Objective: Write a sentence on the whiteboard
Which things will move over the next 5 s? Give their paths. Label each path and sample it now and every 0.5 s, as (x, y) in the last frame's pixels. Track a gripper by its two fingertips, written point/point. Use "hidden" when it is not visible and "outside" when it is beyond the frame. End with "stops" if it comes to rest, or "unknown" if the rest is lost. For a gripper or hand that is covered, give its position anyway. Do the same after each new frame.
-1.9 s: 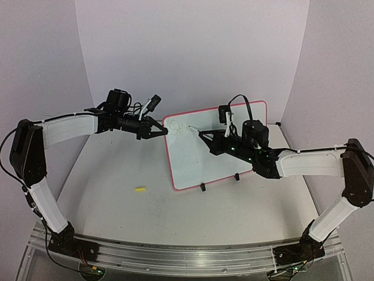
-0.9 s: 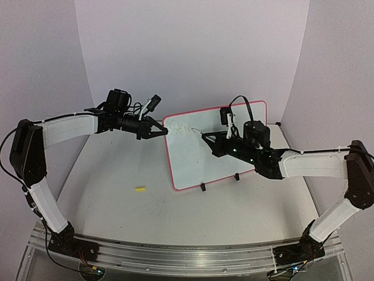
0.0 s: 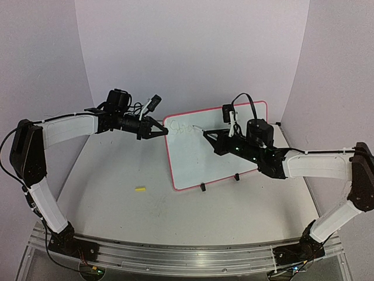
white marker pen: (205, 132) (206, 132) (205, 133) (205, 133) (205, 134) (206, 134) (206, 132) (208, 130) (209, 134) (213, 133) (216, 130)
right gripper: (203, 135)/(204, 131) (203, 135)/(205, 131) (203, 136)/(204, 132) (203, 135)/(205, 132) (203, 136)/(205, 133) (203, 137)/(205, 133) (204, 134)/(205, 131) (206, 132)/(207, 129) (207, 135)/(208, 132) (210, 135)/(212, 131) (213, 132)/(215, 128)

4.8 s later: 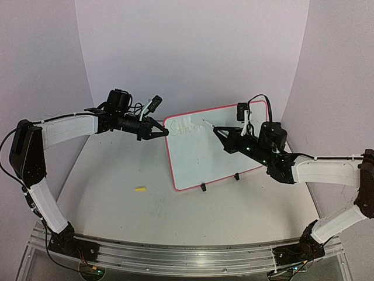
white marker pen: (216, 129) (217, 131) (217, 132) (215, 131) (214, 133) (216, 132) (216, 132) (217, 139) (216, 142) (217, 139) (224, 129)
right gripper: (213, 131)/(214, 127) (214, 133)/(216, 130) (214, 133)/(216, 130) (212, 133)/(214, 130) (212, 135)/(213, 132) (213, 134)/(215, 131) (214, 134)/(216, 131) (214, 141)/(216, 138) (214, 144)/(216, 140) (214, 141)/(216, 137) (222, 131)/(224, 128)

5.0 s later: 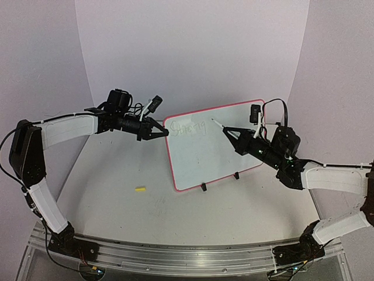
white marker pen: (225, 129) (232, 133) (235, 132) (233, 130) (233, 128) (234, 128) (235, 130) (235, 128) (234, 126) (235, 133) (236, 131)
right gripper: (223, 131)/(224, 127) (230, 134)/(231, 131) (233, 134)/(234, 131) (231, 131)/(233, 128) (231, 129)/(233, 126) (232, 129)/(233, 125) (232, 132)/(234, 128) (233, 130)/(234, 127) (233, 128)/(234, 125) (233, 134)/(234, 131) (234, 132)/(235, 129)

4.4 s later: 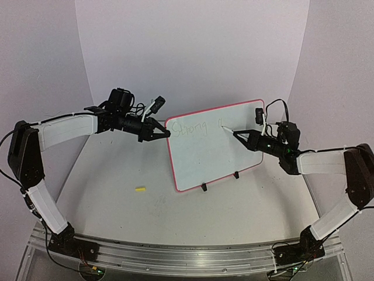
white marker pen: (235, 133) (235, 131) (236, 130) (238, 128) (240, 125) (240, 122) (238, 124) (238, 133) (244, 130) (251, 128) (254, 128)
right gripper: (233, 135)/(234, 131) (233, 133)/(235, 129) (234, 131)/(235, 128) (236, 129)/(237, 126) (238, 127)/(239, 124) (237, 123)/(239, 120) (236, 125)/(237, 122) (236, 135)/(237, 131) (242, 132)/(243, 129) (248, 129)/(250, 126) (252, 130)/(253, 126)

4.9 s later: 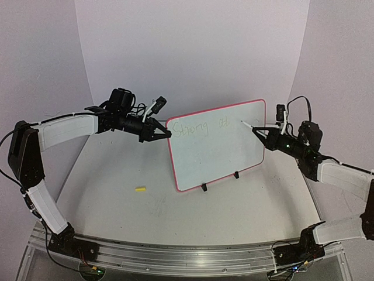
white marker pen: (254, 129) (252, 124) (251, 118) (250, 121) (250, 126) (251, 125) (252, 124) (252, 124) (253, 128) (256, 125) (258, 125)
right gripper: (252, 131)/(254, 127) (250, 125)/(252, 122) (248, 119)/(250, 117) (248, 123)/(249, 120) (248, 127)/(250, 124) (249, 126)/(250, 123) (250, 125)/(252, 122) (251, 126)/(252, 122) (251, 129)/(252, 126) (254, 127)/(255, 124) (256, 127)/(257, 123)

